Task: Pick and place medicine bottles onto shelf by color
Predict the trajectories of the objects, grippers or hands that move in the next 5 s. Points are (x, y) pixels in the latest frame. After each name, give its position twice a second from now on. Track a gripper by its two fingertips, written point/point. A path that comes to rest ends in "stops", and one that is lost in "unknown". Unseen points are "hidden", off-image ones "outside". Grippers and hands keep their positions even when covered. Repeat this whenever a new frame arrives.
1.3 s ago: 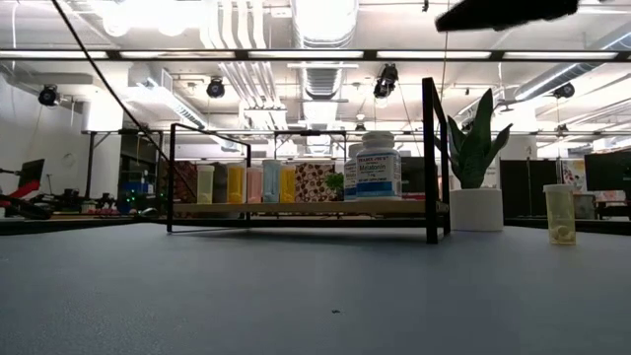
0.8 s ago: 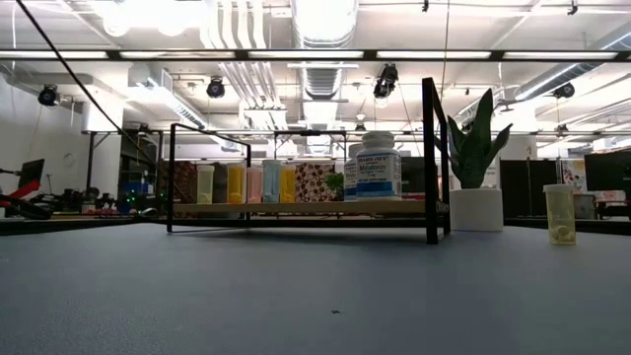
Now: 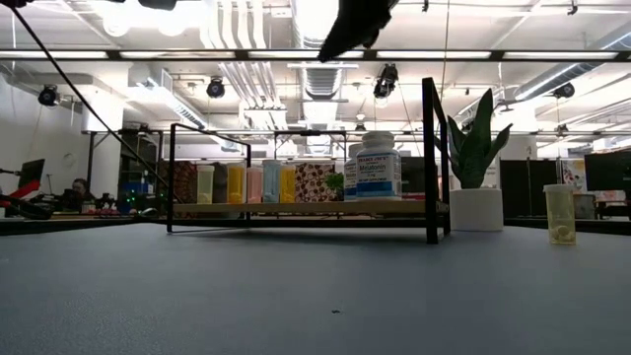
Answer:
white supplement bottle: (362, 173) (362, 173) (362, 173) (362, 173) (362, 173) (374, 171) (382, 171) (382, 171) (383, 171) stops
robot's left gripper: outside (198, 3)/outside outside stops
robot's right gripper: (317, 58)/(317, 58) (353, 81)/(353, 81) (338, 123)/(338, 123) (350, 132)/(350, 132) (351, 144)/(351, 144) (365, 146)/(365, 146) (372, 144)/(372, 144) (359, 124)/(359, 124) (371, 141)/(371, 141) (377, 144)/(377, 144) (381, 146)/(381, 146)

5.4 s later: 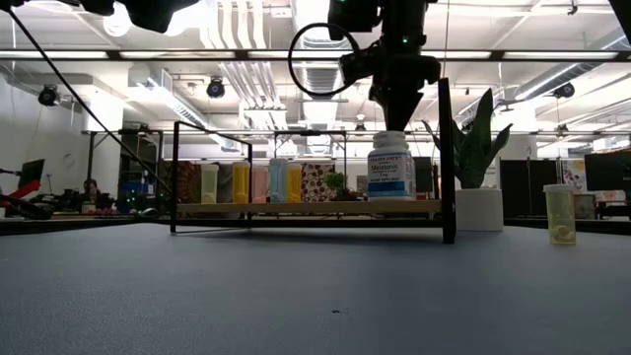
robot's right gripper: (389, 146)/(389, 146) (389, 145)/(389, 145) (390, 144)/(390, 144) (379, 130)/(379, 130) (383, 111)/(383, 111) (386, 108)/(386, 108) (386, 108)/(386, 108) (385, 109)/(385, 109) (395, 113)/(395, 113) (395, 118)/(395, 118) (404, 99)/(404, 99)

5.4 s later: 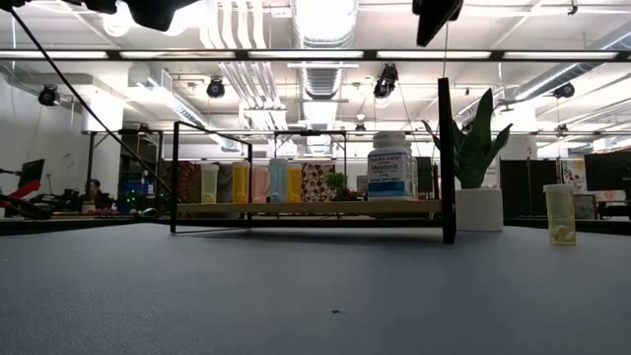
pale yellow pill bottle with pills: (560, 214) (560, 214) (560, 214) (560, 214) (560, 214) (560, 214) hidden hidden hidden hidden (314, 157)
robot's right gripper: (416, 50)/(416, 50) (494, 58)/(494, 58) (566, 129)/(566, 129) (543, 163)/(562, 166) (541, 189)/(566, 187) (538, 195)/(556, 194) (547, 200)/(556, 199) (565, 125)/(563, 136) outside (307, 52)/(311, 58) (303, 135)/(306, 138)

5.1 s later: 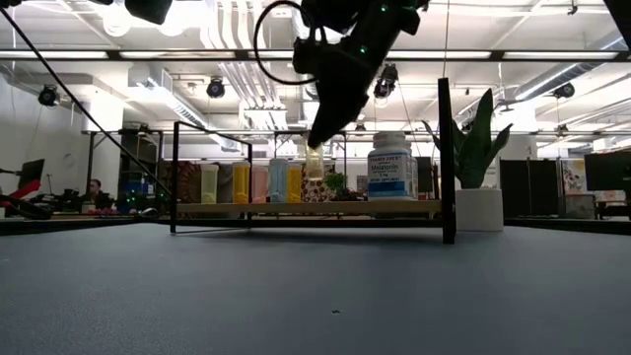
pale yellow pill bottle with pills: (314, 157) (317, 168) (319, 179) stops
robot's right gripper: (307, 143)/(309, 145) (312, 161)/(313, 162) (313, 170)/(313, 170) (314, 171)/(315, 171) (314, 167)/(315, 168) (310, 110)/(313, 117) outside/(374, 15) outside/(522, 20) (598, 88)/(615, 88) outside outside

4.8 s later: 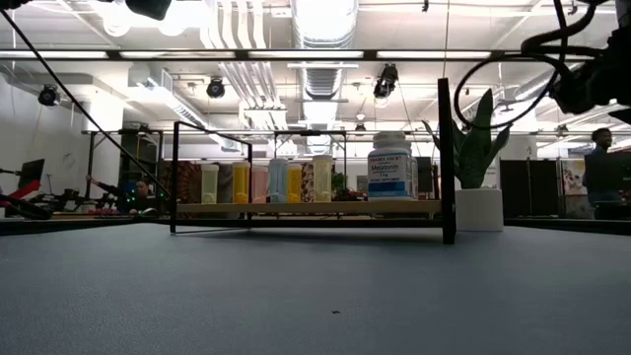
pink pill bottle: hidden hidden hidden (510, 14) (345, 42) (333, 147) (336, 178) (332, 177) (331, 179) (334, 181) (335, 182)
robot's right gripper: outside outside outside outside (338, 23)/(340, 31) (332, 136)/(334, 140) (331, 165)/(332, 168) (326, 165)/(328, 168) (330, 167)/(332, 170) (332, 173)/(334, 176) (329, 168)/(333, 173)

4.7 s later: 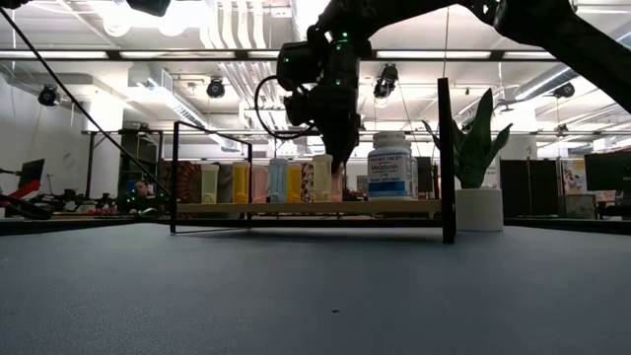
robot's right gripper: (330, 173)/(333, 177) (328, 161)/(332, 167) (323, 106)/(328, 116) outside/(345, 22) (446, 3)/(428, 37) (539, 103)/(511, 115) (554, 145)/(519, 149) (629, 17)/(541, 67) outside outside outside

